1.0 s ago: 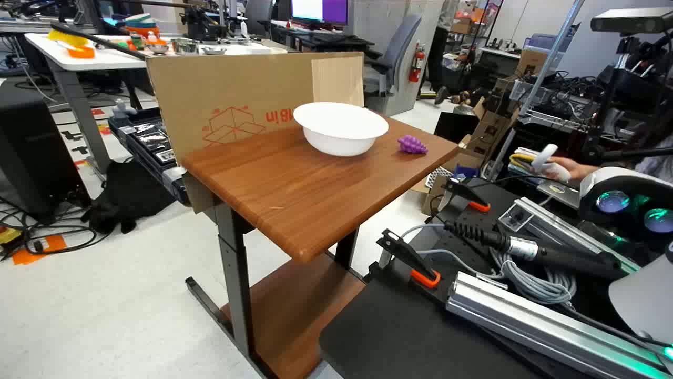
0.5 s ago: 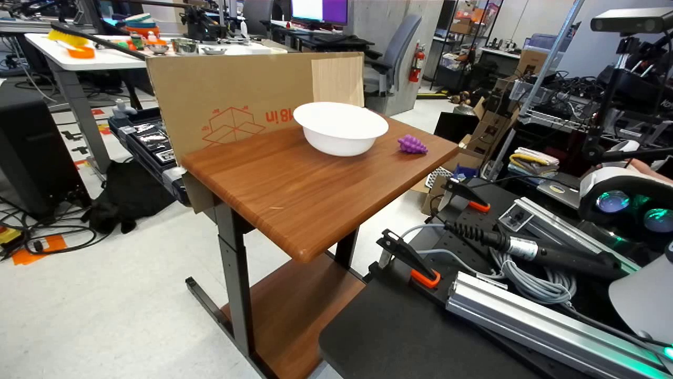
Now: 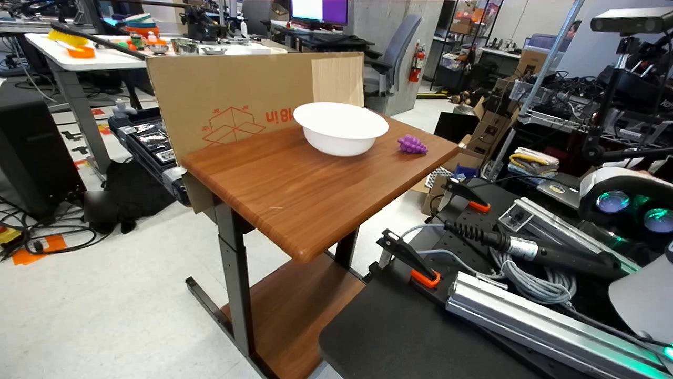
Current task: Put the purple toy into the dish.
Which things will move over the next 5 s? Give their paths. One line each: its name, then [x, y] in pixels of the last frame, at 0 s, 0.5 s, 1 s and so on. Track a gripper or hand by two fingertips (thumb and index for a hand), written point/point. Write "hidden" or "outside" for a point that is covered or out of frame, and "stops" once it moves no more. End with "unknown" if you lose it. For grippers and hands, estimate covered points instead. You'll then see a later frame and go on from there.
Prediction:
hand holding white controller: outside [605, 153]/[589, 160] [642, 124]/[631, 135] [608, 137]/[597, 147] [592, 147]/[581, 154] [598, 160]/[585, 169] [607, 165]/[591, 174] [610, 163]/[594, 172] outside [570, 185]/[562, 196] [580, 151]/[569, 162]
passerby's left hand: outside outside outside outside outside [59, 47]/[52, 56] [138, 51]/[133, 60] outside [330, 49]/[326, 54] [383, 52]/[380, 58] outside
passerby's right hand: outside outside outside outside outside outside [113, 66]/[100, 80] outside [401, 70]/[395, 75] [441, 60]/[434, 65] outside
gripper: outside outside outside outside outside/[518, 1] [517, 9]/[523, 15] [510, 25]/[536, 32] [506, 29]/[532, 36] [465, 36]/[481, 48] [444, 70]/[455, 81] [432, 80]/[441, 91]

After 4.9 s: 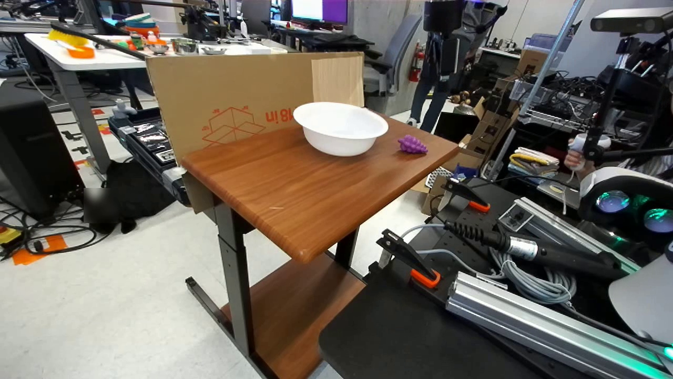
purple toy grapes: [412, 145] [412, 145] [412, 145] [412, 145] [414, 139] [416, 133] [416, 119] [390, 67] [358, 75] [344, 103] [341, 114]
hand holding white controller: [576, 146]/[567, 158] [589, 164]/[577, 174] outside outside outside outside [607, 114]/[596, 124] [555, 138]/[542, 147] [534, 171]/[524, 180] [541, 181]/[532, 189] [556, 169]/[546, 177]
gripper: [433, 80]/[442, 91] [420, 78]/[431, 92] [410, 118]/[420, 134] [413, 130]/[419, 146] [407, 138]/[411, 152] [407, 144]/[408, 151] [410, 121]/[409, 127] [388, 54]/[384, 59] [342, 70]/[336, 75] [347, 119]/[341, 123] [356, 117]/[345, 124]

